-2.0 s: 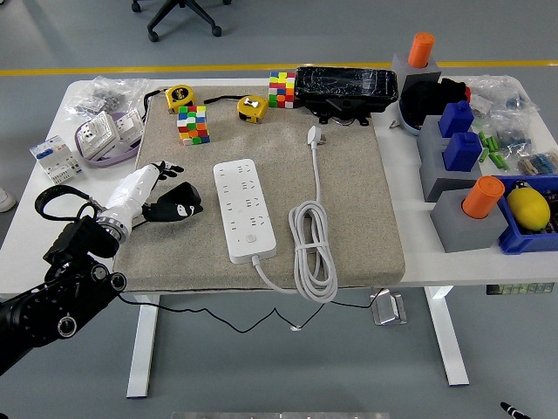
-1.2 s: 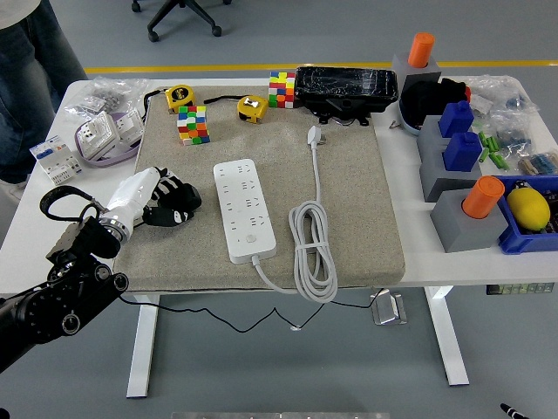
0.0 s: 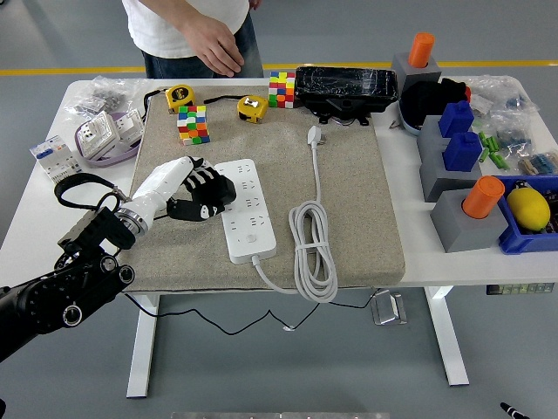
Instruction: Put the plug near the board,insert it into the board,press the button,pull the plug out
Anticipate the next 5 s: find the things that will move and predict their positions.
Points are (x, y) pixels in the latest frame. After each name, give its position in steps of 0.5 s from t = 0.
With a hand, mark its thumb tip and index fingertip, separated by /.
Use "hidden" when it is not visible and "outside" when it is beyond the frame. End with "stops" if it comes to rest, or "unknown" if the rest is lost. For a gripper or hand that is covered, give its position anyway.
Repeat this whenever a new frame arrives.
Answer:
black power adapter plug: (214, 193) (214, 200) (211, 205) (210, 206) (210, 207) (210, 207) (210, 206) (211, 205) (211, 205) stops
left robot hand: (223, 209)/(214, 175) (223, 216)/(207, 169) (220, 221)/(207, 175) (220, 220)/(208, 175) (224, 210)/(215, 170) (224, 211)/(211, 171) (228, 230)/(214, 193) (238, 232)/(219, 194) (252, 224)/(235, 186) (270, 221)/(255, 182) (267, 213)/(251, 173)
human hand on the left: (243, 63)/(240, 71) (267, 109)/(262, 132) (261, 141)/(252, 161) (263, 140)/(252, 161) (262, 138)/(253, 162) stops
human hand on the right: (250, 6)/(255, 10) (282, 4)/(285, 12) outside outside outside outside outside outside outside outside outside

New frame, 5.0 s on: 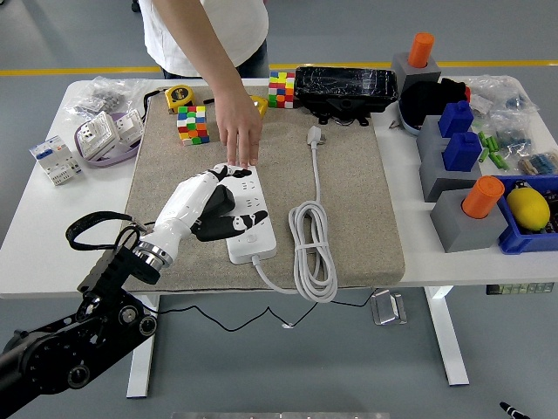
left robot hand: (267, 213)/(251, 173) (260, 226)/(245, 187) (269, 227)/(254, 188) (278, 214)/(263, 173) (279, 245)/(271, 214) (249, 274)/(260, 230) (243, 279)/(254, 238) (247, 278)/(255, 236) (261, 216)/(252, 202) (232, 182)/(220, 185) (232, 182)/(220, 185)
human hand on the left: (259, 138)/(254, 164) (259, 138)/(254, 164) (259, 138)/(254, 164) (259, 138)/(254, 164) (259, 138)/(254, 164) (260, 138)/(254, 164) (255, 134)/(252, 163) (255, 70)/(252, 89) (132, 40)/(130, 48) (126, 11)/(126, 20) outside
human hand on the right: outside outside outside outside outside outside outside (300, 10)/(303, 19) (290, 43)/(296, 49) (227, 69)/(232, 85) (218, 139)/(230, 155)

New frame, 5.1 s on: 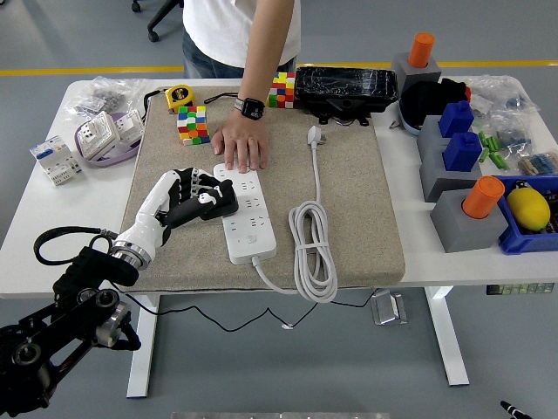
black power adapter plug: (216, 203) (216, 203) (216, 203) (216, 203) (216, 203) (216, 203) (216, 203) (216, 203) (217, 202) (214, 200) (196, 197)
left robot hand: (232, 182)/(220, 185) (262, 235)/(255, 219) (247, 269)/(252, 232) (243, 278)/(252, 238) (247, 277)/(255, 237) (250, 253)/(254, 216) (252, 216)/(249, 184) (241, 214)/(235, 179) (234, 212)/(224, 181) (232, 209)/(222, 179) (214, 203)/(204, 175)
human hand on the right: (216, 153)/(229, 168) (216, 153)/(229, 169) (216, 153)/(228, 169) (216, 153)/(228, 169) (216, 153)/(228, 169) (216, 153)/(228, 169) (216, 153)/(228, 169) (216, 153)/(228, 169) (216, 153)/(228, 169) (216, 153)/(229, 169) (202, 132)/(215, 145)

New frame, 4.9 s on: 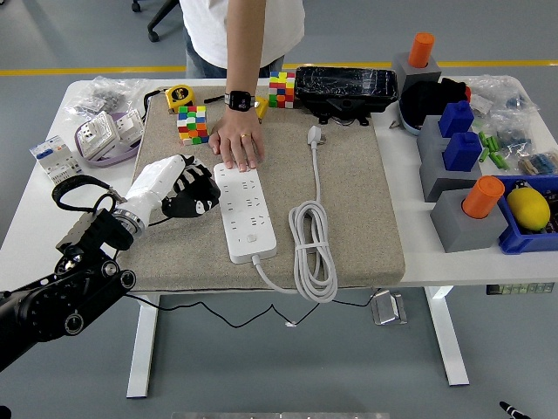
black power adapter plug: (199, 195) (182, 204) stops
left robot hand: (217, 202)/(208, 173) (201, 209)/(191, 182) (210, 206)/(193, 170) (187, 166)/(167, 152) (165, 150)/(150, 139) (146, 142)/(133, 134) (133, 145)/(120, 137) (129, 150)/(118, 143) (130, 157)/(119, 151) (137, 167)/(127, 161) (142, 171)/(133, 166)
right robot hand: (500, 402)/(514, 417) (499, 402)/(513, 417) (500, 404)/(514, 417) (500, 403)/(514, 417) (497, 398)/(510, 417) (496, 396)/(507, 412) (498, 395)/(509, 412) (500, 400)/(512, 415) (501, 409)/(514, 417) (504, 414)/(516, 417) (503, 416)/(516, 417)
human hand on the right: (215, 153)/(229, 167) (148, 48)/(157, 59) outside outside outside outside outside outside outside outside outside

